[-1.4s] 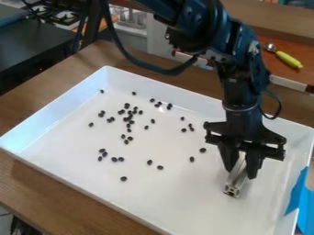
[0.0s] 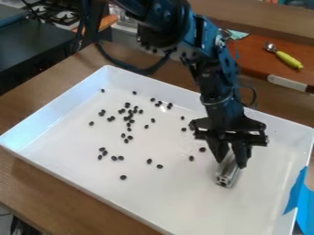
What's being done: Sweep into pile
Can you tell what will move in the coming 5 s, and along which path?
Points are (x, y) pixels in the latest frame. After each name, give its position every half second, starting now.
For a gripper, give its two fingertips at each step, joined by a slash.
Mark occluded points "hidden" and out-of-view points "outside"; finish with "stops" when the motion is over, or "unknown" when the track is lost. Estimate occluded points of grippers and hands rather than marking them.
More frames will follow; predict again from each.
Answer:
silver aluminum bar: (237, 155) (226, 148) (210, 141) (197, 134) (184, 129) (182, 128) (176, 123) (161, 118) (143, 114) (125, 110) (109, 108)
black beans: (142, 128) (141, 128) (140, 128) (138, 126) (135, 126) (135, 125) (133, 123) (128, 121) (120, 119) (114, 118) (108, 118)
black robot gripper: (221, 162)/(242, 168) (209, 156)/(229, 161) (194, 149)/(212, 152) (180, 142)/(198, 145) (167, 136)/(184, 139) (165, 135)/(182, 137) (159, 131)/(175, 133) (143, 125)/(160, 127) (125, 120)/(142, 122) (108, 116)/(124, 118) (93, 114)/(108, 115)

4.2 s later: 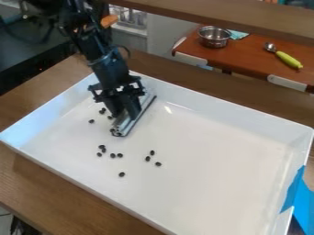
silver aluminum bar: (135, 111) (119, 109) (117, 105) (134, 98) (164, 131) (162, 143) (159, 155) (154, 163) (142, 152) (134, 144) (142, 150)
black beans: (117, 118) (112, 118) (109, 118) (109, 118) (109, 118) (109, 118) (109, 118) stops
black robot gripper: (117, 117)/(134, 119) (102, 115)/(118, 117) (99, 111)/(115, 112) (116, 104)/(132, 105) (145, 137)/(163, 138) (142, 149)/(160, 152) (139, 161)/(156, 166) (134, 168)/(151, 174) (121, 157)/(138, 162) (113, 148)/(129, 154) (121, 155)/(137, 160)

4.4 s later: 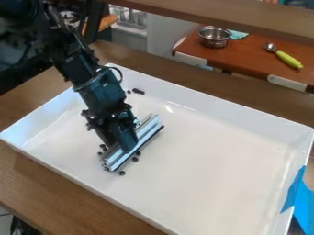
silver aluminum bar: (132, 143) (141, 149) (149, 155) (158, 161) (158, 157) (152, 145) (149, 136) (142, 126) (132, 115) (133, 108) (139, 101)
black beans: (108, 117) (110, 116) (111, 115) (113, 114) (117, 109) (121, 105) (124, 102) (125, 99) (125, 96) stops
white rectangular tray: (165, 146) (166, 145) (166, 144) (167, 144) (169, 141) (172, 139) (174, 137) (176, 136) stops
black robot gripper: (111, 147)/(128, 153) (120, 153)/(136, 159) (128, 160)/(144, 166) (136, 166)/(152, 172) (136, 162)/(153, 169) (131, 149)/(146, 155) (127, 140)/(143, 146) (121, 129)/(136, 135) (112, 118)/(126, 123) (113, 111)/(128, 115) (120, 105)/(136, 108)

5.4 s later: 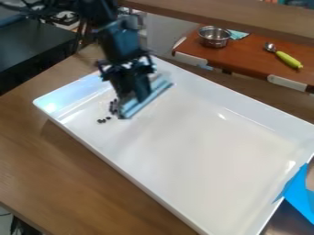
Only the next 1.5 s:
silver aluminum bar: (145, 96) (188, 131) (221, 155) (234, 163)
black robot gripper: (125, 101)/(142, 102) (171, 135)/(190, 139) (205, 160)/(226, 165) (218, 168)/(238, 175)

